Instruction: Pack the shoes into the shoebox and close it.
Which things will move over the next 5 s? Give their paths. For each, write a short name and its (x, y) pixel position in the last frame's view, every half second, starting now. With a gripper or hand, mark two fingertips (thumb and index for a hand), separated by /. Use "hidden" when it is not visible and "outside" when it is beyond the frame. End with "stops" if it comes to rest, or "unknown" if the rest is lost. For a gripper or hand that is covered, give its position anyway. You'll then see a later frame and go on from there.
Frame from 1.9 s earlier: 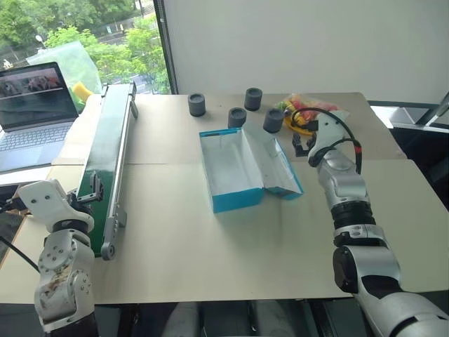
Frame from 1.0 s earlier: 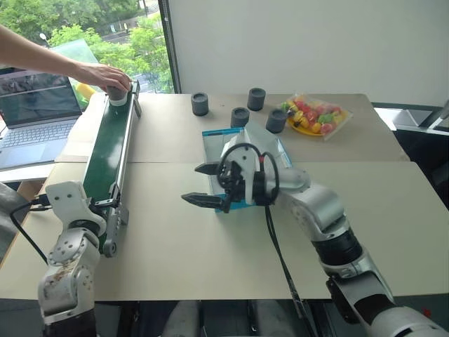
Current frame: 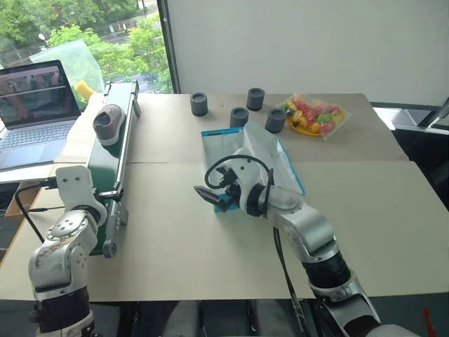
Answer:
grey sneaker with white sole: (109, 125) (106, 145) (103, 158) (101, 171) (111, 159) (175, 121) (174, 115) (189, 118) (196, 118) stops
left gripper: (81, 173)/(117, 181) (74, 189)/(109, 197) (78, 188)/(110, 195) (83, 187)/(110, 193) (98, 170)/(123, 176) (157, 144)/(183, 148) (155, 138)/(184, 140) (170, 138)/(198, 140) (178, 137)/(205, 141) stops
right gripper: (194, 187)/(215, 168) (192, 186)/(214, 168) (194, 179)/(216, 162) (195, 173)/(218, 156) (197, 160)/(219, 150) (220, 138)/(229, 153) (221, 122)/(226, 144) (209, 121)/(218, 141) (207, 116)/(216, 136) (204, 112)/(211, 128) (206, 108)/(211, 120)
human hand: outside (6, 143)/(18, 143) (6, 142)/(18, 143) (7, 141)/(19, 143) (4, 141)/(16, 144) (2, 147)/(9, 149) (1, 148)/(8, 150) (1, 148)/(7, 150) (1, 148)/(6, 150) outside outside

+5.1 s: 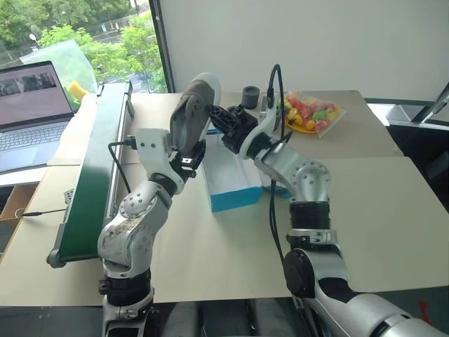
grey sneaker with white sole: (194, 115) (186, 112) (203, 117) (224, 152) (239, 169) stops
grey sneaker with white sole: hidden hidden hidden hidden hidden hidden hidden hidden (107, 87) (107, 101) (102, 119)
left gripper: (175, 136)/(204, 140) (173, 143)/(222, 153) (168, 157)/(205, 171) (173, 168)/(201, 186) (186, 175)/(213, 193) (166, 175)/(196, 189) (73, 177)/(113, 172) (65, 180)/(105, 175) (75, 182)/(113, 181) (81, 180)/(118, 179) (66, 182)/(105, 183)
right gripper: (207, 107)/(211, 119) (198, 103)/(203, 116) (211, 108)/(216, 116) (228, 140)/(231, 144) (236, 153)/(240, 158) (223, 153)/(231, 154) (204, 166)/(217, 152) (196, 188)/(208, 170) (192, 200)/(203, 182) (193, 201)/(205, 184) (195, 198)/(208, 182)
human hand: outside outside outside (11, 152)/(24, 154) (7, 155)/(18, 157) (8, 155)/(20, 157) (11, 152)/(23, 154) (44, 130)/(56, 136) (101, 89)/(112, 103) (23, 143)/(28, 141) outside

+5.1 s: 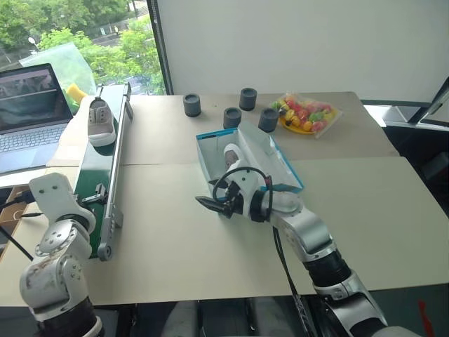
grey sneaker with white sole: (101, 123) (96, 146) (91, 169) (93, 178) (131, 151) (169, 123) (209, 127) (217, 127) (220, 121) (218, 126) (219, 147)
left gripper: (62, 183)/(101, 184) (64, 187)/(102, 190) (69, 192)/(105, 194) (78, 199)/(105, 199) (112, 175)/(140, 175) (146, 152)/(175, 151) (183, 155)/(212, 155) (190, 154)/(218, 155) (193, 158)/(228, 167) (173, 170)/(204, 191) (165, 179)/(190, 202)
right gripper: (195, 197)/(208, 182) (194, 201)/(206, 185) (193, 200)/(207, 184) (192, 191)/(206, 176) (206, 163)/(215, 162) (221, 134)/(224, 149) (217, 124)/(222, 141) (217, 127)/(222, 139) (221, 125)/(225, 134) (218, 128)/(222, 135) (219, 145)/(223, 149)
human hand: outside outside outside (13, 148)/(29, 151) (11, 150)/(24, 152) (9, 151)/(19, 152) (8, 152)/(18, 153) (7, 153)/(17, 153) (7, 152)/(18, 153) (7, 151)/(17, 152) (5, 153)/(14, 154)

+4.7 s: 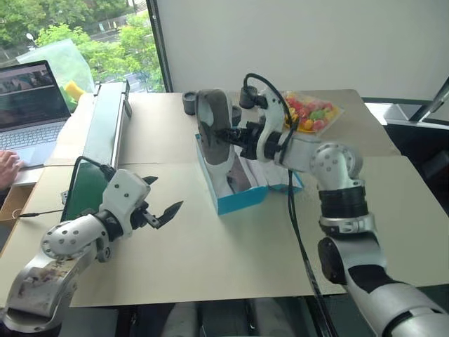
grey sneaker with white sole: (239, 171) (239, 171) (238, 173) (239, 172) (241, 172) (238, 171) (235, 167) (233, 162) (230, 154) hidden hidden
grey sneaker with white sole: (215, 132) (222, 157) (220, 172) (220, 173) (220, 175) (216, 175) (215, 171) (213, 168) (213, 164) hidden hidden
blue shoebox with hinged lid: (244, 168) (244, 168) (241, 171) (243, 171) (244, 171) (241, 169) (238, 164) (235, 159) (232, 143) (224, 153) (219, 160)
left gripper: (159, 177)/(184, 201) (169, 180)/(194, 204) (168, 178)/(194, 202) (171, 181)/(197, 204) (175, 183)/(201, 206) (180, 182)/(204, 206) (180, 180)/(205, 204) (180, 178)/(205, 201) (179, 177)/(204, 201) (179, 179)/(205, 202) (178, 181)/(205, 203)
right gripper: (215, 133)/(219, 138) (222, 153)/(225, 157) (220, 168)/(223, 171) (244, 155)/(248, 158) (269, 143)/(272, 145) (286, 151)/(289, 153) (280, 156)/(283, 156) (273, 161)/(277, 159) (265, 143)/(269, 139) (232, 145)/(237, 143) (212, 150)/(216, 147)
human hand: (6, 152)/(16, 152) (4, 154)/(13, 155) (4, 154)/(13, 156) (5, 151)/(14, 154) (6, 147)/(16, 153) (3, 150)/(14, 156) outside outside (2, 162)/(9, 164) stops

